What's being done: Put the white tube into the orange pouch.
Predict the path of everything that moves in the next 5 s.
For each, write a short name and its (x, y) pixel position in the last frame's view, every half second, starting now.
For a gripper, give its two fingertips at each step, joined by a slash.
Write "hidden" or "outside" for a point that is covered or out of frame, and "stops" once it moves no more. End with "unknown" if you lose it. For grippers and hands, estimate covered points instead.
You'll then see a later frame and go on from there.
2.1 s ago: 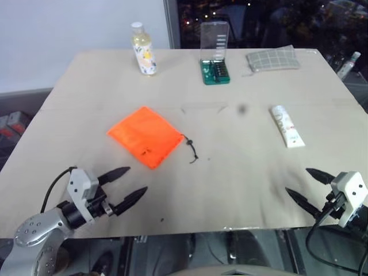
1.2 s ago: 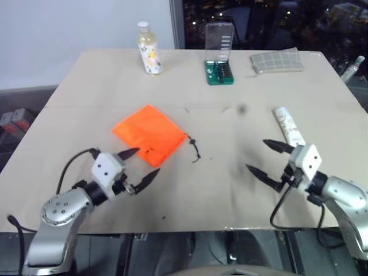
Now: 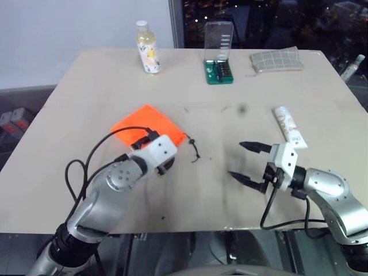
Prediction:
left gripper: (151, 137)/(174, 156) (148, 136)/(168, 157) (145, 130)/(163, 151) (146, 131)/(158, 145) (148, 140)/(153, 145) (149, 144)/(151, 154) (153, 140)/(152, 159) (156, 139)/(150, 164) (158, 146)/(154, 158) (162, 147)/(163, 155) (153, 141)/(150, 153)
right gripper: (239, 143)/(228, 171) (240, 142)/(228, 169) (241, 141)/(229, 169) (242, 141)/(230, 168) (243, 140)/(229, 167) (242, 140)/(227, 166) (244, 140)/(227, 165) (243, 138)/(225, 163) (242, 137)/(224, 162) (240, 137)/(223, 162) (237, 135)/(221, 160)

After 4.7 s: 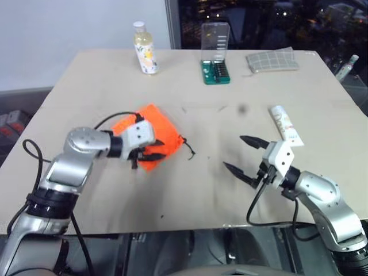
orange drawstring pouch: (148, 137) (150, 136) (151, 135) (151, 133) stops
left gripper: (165, 144)/(166, 156) (144, 139)/(139, 151) (150, 145)/(142, 156) (150, 150)/(145, 155) (159, 141)/(158, 144) (166, 135)/(165, 140) (166, 136)/(164, 145) (166, 137)/(163, 150) (170, 143)/(169, 147) (168, 137)/(168, 140) (166, 133)/(165, 138)
right gripper: (239, 136)/(223, 162) (236, 133)/(220, 159) (238, 135)/(219, 160) (238, 135)/(219, 160) (237, 134)/(218, 158) (237, 134)/(219, 157) (238, 134)/(220, 157) (239, 134)/(221, 157) (242, 135)/(223, 157) (266, 125)/(243, 141) (288, 118)/(264, 131)

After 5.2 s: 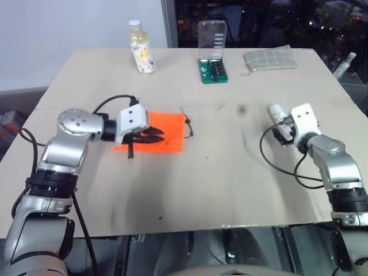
orange drawstring pouch: (151, 131) (151, 131) (151, 131) (149, 132) (149, 132) (148, 135) (144, 144) (144, 152) (145, 153) (147, 155) (147, 157)
white tube: (285, 126) (285, 126) (280, 123) (232, 124) (194, 147) (183, 137) (179, 150) (172, 148) (177, 147) (178, 151) (177, 154)
left gripper: (164, 133)/(164, 139) (170, 135)/(168, 147) (171, 143)/(171, 146) (167, 136)/(167, 139) (161, 140)/(162, 143) (163, 153)/(163, 156) (168, 151)/(168, 154) (173, 166)/(174, 168) (169, 170)/(170, 173) (169, 178)/(169, 181) (170, 180)/(170, 182)
right gripper: (296, 117)/(272, 129) (294, 119)/(272, 132) (285, 123)/(277, 128) (244, 127)/(236, 132) (208, 147)/(203, 155) (196, 138)/(192, 144) (193, 148)/(190, 155) (178, 143)/(175, 151) (188, 136)/(187, 158) (195, 129)/(194, 148) (194, 127)/(193, 145)

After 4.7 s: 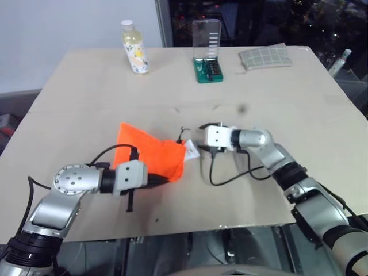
orange drawstring pouch: (147, 156) (147, 158) (146, 161) (145, 163) (147, 165) (149, 168) (149, 170) (153, 169) (177, 148) (211, 90) (214, 95)
white tube: (178, 152) (176, 155) (175, 159) (174, 160) (176, 160) (177, 161) (178, 161) (181, 159) (198, 136) (220, 79) (215, 89)
left gripper: (168, 179)/(169, 181) (170, 180)/(171, 183) (172, 182)/(173, 184) (175, 182)/(175, 184) (179, 180)/(180, 183) (181, 182)/(182, 185) (182, 184)/(183, 186) (185, 176)/(187, 179) (198, 135)/(202, 141) (200, 77)/(208, 82) (198, 68)/(208, 76)
right gripper: (199, 128)/(198, 146) (191, 126)/(190, 145) (183, 125)/(182, 144) (175, 132)/(175, 142) (193, 123)/(191, 126) (185, 130)/(183, 133) (178, 133)/(175, 136) (189, 112)/(187, 115) (214, 52)/(213, 55) outside (238, 12)/(236, 16)

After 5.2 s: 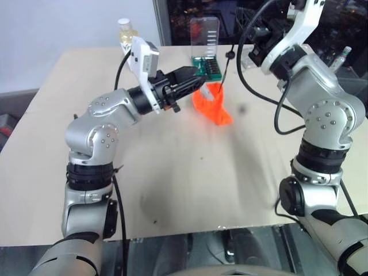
orange drawstring pouch: (212, 104) (224, 87) (236, 90) (235, 95) (233, 101) (233, 103) (234, 104) (233, 103) (219, 86) (218, 87) (221, 108)
white tube: (211, 99) (220, 82) (238, 85) (234, 91) (229, 97) (228, 101) (229, 102) (228, 101) (217, 79) (220, 84) (231, 115)
left gripper: (197, 68)/(208, 78) (175, 73)/(184, 79) (182, 69)/(191, 74) (197, 76)/(205, 82) (211, 82)/(219, 90) (241, 76)/(250, 86) (245, 72)/(254, 82) (238, 82)/(243, 88) (218, 51)/(221, 54) (226, 73)/(228, 76) (244, 127)/(245, 130)
right gripper: (238, 12)/(236, 16) outside outside outside (252, 16)/(250, 19) (252, 32)/(250, 34) (254, 33)/(252, 36) (264, 24)/(262, 28) outside (307, 38)/(304, 41) (306, 66)/(304, 69)

